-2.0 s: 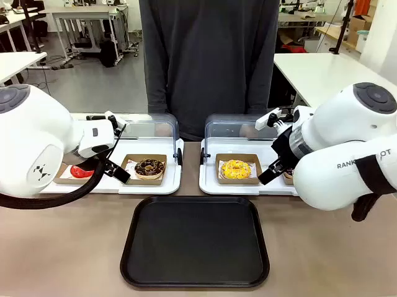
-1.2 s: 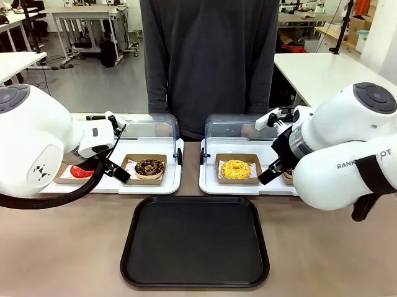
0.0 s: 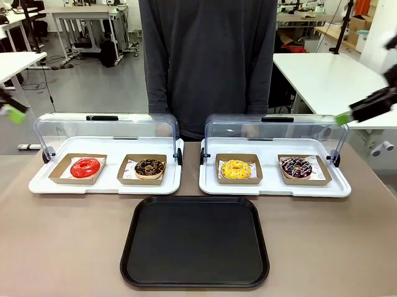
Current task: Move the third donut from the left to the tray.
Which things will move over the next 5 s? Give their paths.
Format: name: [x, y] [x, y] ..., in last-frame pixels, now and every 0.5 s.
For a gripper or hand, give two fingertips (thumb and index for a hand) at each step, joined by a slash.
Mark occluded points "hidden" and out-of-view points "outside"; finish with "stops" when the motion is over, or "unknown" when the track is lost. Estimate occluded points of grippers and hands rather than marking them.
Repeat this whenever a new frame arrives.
robot's left gripper: [31, 125]/[32, 116] outside/[4, 122] outside/[3, 125] stops
robot's right gripper: [342, 113]/[327, 123] [392, 105]/[385, 115] outside outside outside stops

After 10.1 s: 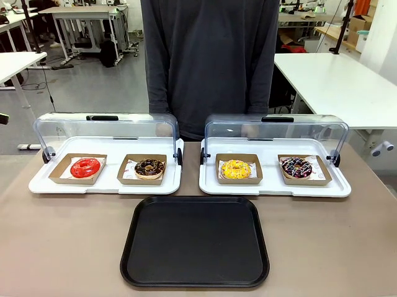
hand on the left: [170, 134]/[165, 142] [170, 134]/[165, 142] [170, 134]/[165, 142] [171, 134]/[166, 142] [171, 134]/[166, 142] [170, 134]/[166, 142] [169, 134]/[165, 142] [167, 134]/[162, 142] [157, 134]/[152, 143] [145, 134]/[140, 143] [160, 134]/[155, 143]
hand on the right: [243, 135]/[248, 143] [243, 135]/[248, 143] [244, 135]/[249, 143] [244, 135]/[249, 143] [244, 135]/[249, 143] [241, 110]/[242, 120] [238, 92]/[236, 106] [234, 100]/[234, 117] [232, 103]/[233, 120] [230, 103]/[233, 121] [233, 103]/[233, 121]

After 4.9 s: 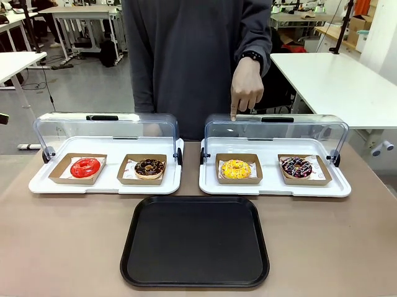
hand on the left: [159, 134]/[154, 143] [165, 134]/[160, 142] stops
robot's right gripper: outside [378, 76]/[376, 95] [319, 102]/[325, 129] [283, 137]/[286, 163] [280, 140]/[283, 165] [275, 147]/[279, 172] [255, 155]/[258, 180] [249, 157]/[251, 181] [251, 160]/[253, 182] [252, 164]/[254, 186] [252, 173]/[254, 187]

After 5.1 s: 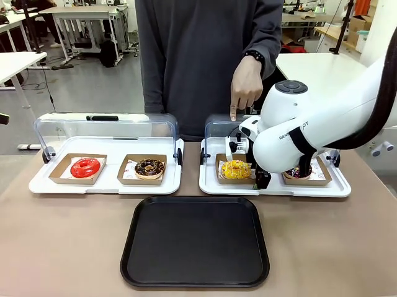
yellow donut in cardboard box: [239, 169] [239, 169] [239, 167] [239, 166] [237, 165] [233, 163] [229, 160] [220, 171] [206, 191] [197, 207] [192, 216]
hand on the right: [233, 103]/[233, 121] [232, 103]/[233, 121] [232, 103]/[233, 121] [227, 106]/[230, 120] [223, 114]/[227, 122] [230, 123]/[234, 131] [237, 131]/[242, 139] outside outside outside outside
robot's right gripper: [253, 176]/[254, 186] [254, 181]/[254, 182] [254, 182]/[254, 183] [253, 182]/[253, 182] [255, 178]/[255, 179] [266, 169]/[266, 169] [252, 173]/[252, 174] [241, 190]/[241, 191] [227, 210]/[227, 210] [219, 229]/[219, 230] [209, 242]/[209, 242]

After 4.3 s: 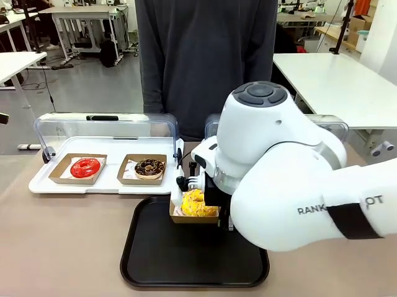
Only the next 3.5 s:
yellow donut in cardboard box: [198, 204] [194, 212] [189, 221] [185, 227] stops
robot's right gripper: [222, 221]/[222, 222] [213, 238]/[213, 238] [207, 245]/[207, 246] [208, 249]/[208, 250] [206, 251]/[206, 252] [207, 242]/[207, 256] [216, 219]/[217, 247] [222, 208]/[225, 243]

